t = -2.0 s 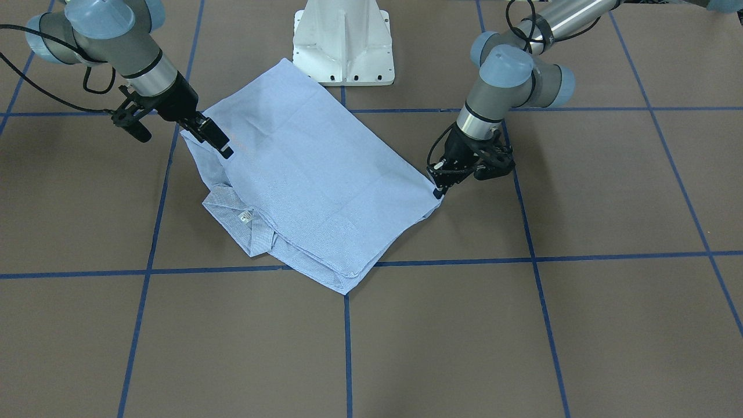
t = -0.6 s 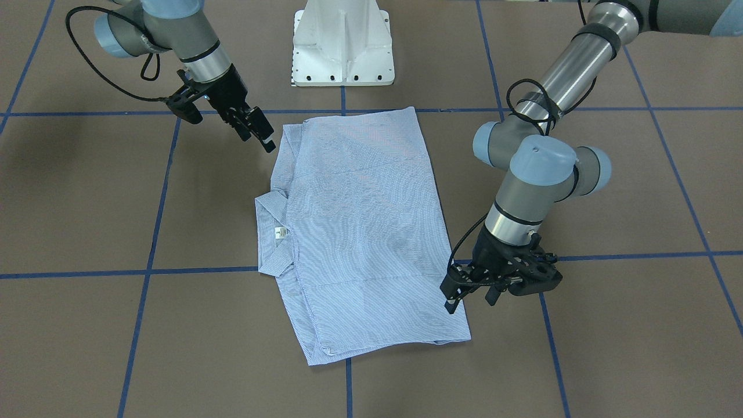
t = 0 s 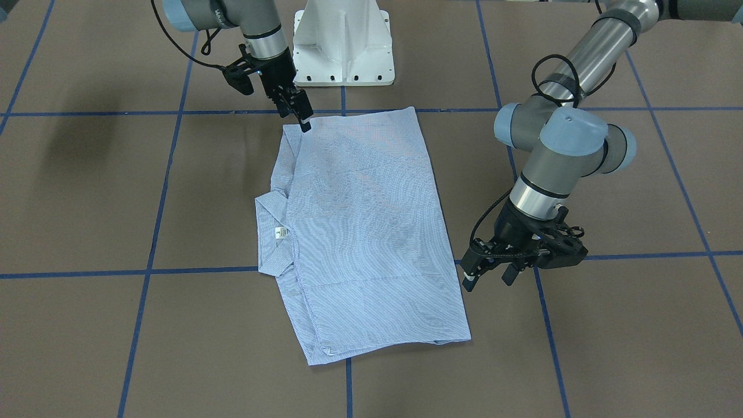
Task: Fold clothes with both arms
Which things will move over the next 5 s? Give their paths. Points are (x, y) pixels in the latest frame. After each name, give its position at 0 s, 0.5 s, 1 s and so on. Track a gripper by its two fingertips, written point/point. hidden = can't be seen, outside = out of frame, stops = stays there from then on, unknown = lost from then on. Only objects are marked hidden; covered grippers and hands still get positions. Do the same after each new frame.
robot's left gripper: (504, 285)/(468, 290) (504, 284)/(468, 289) (504, 283)/(468, 289) (504, 284)/(468, 289) (503, 283)/(468, 290) (494, 255)/(462, 261) (450, 160)/(426, 163) (432, 127)/(410, 132) (421, 120)/(404, 124) stops
robot's right gripper: (306, 131)/(286, 118) (315, 131)/(297, 116) (313, 138)/(296, 123) (313, 139)/(298, 125) (308, 135)/(306, 133) (309, 128)/(309, 128) (308, 123)/(308, 122) stops

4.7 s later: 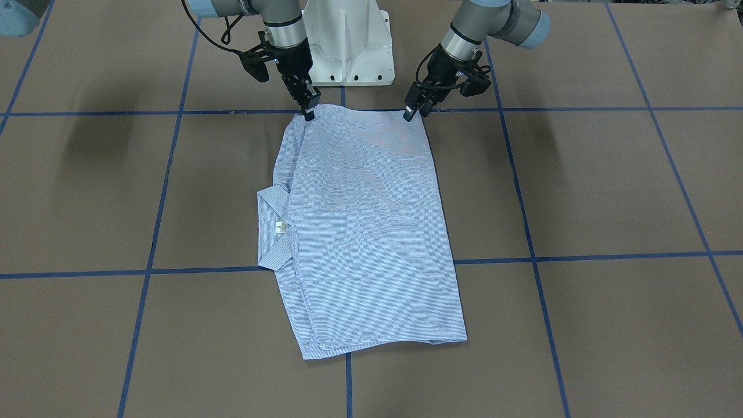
light blue striped shirt: (362, 231) (362, 231) (362, 231) (361, 217) (361, 217) (362, 232) (363, 246) (367, 259) (371, 268) (375, 273) (376, 275)
robot's left gripper: (420, 118)/(405, 122) (422, 117)/(407, 121) (415, 118)/(409, 120) (418, 105)/(417, 105) (416, 75)/(416, 75) (431, 147)/(431, 147) (440, 209)/(439, 209) (458, 270)/(457, 270) (467, 314)/(466, 314) (506, 325)/(480, 337) (558, 322)/(523, 326)
robot's right gripper: (310, 120)/(309, 120) (310, 120)/(309, 120) (310, 120)/(309, 120) (312, 110)/(311, 110) (301, 89)/(301, 88) (295, 140)/(294, 139) (315, 228)/(314, 227) (323, 292)/(322, 291) (334, 329)/(321, 317) (333, 350)/(302, 321) (254, 355)/(216, 332)

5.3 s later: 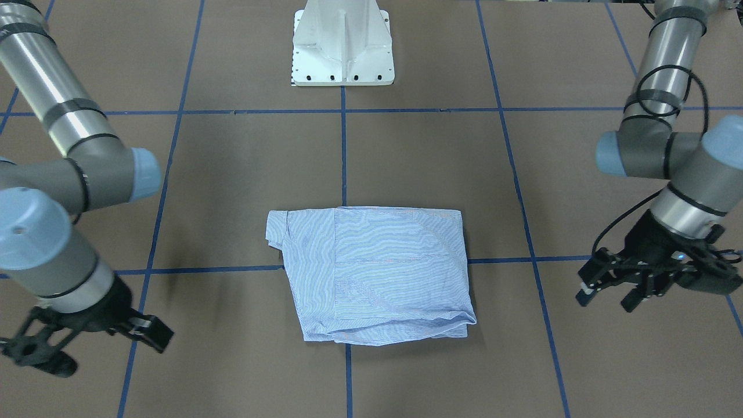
robot's left gripper: (626, 310)/(583, 304) outside/(692, 262) outside outside outside outside outside outside outside stops
robot's right gripper: (163, 347)/(117, 331) outside outside outside outside outside outside outside outside stops

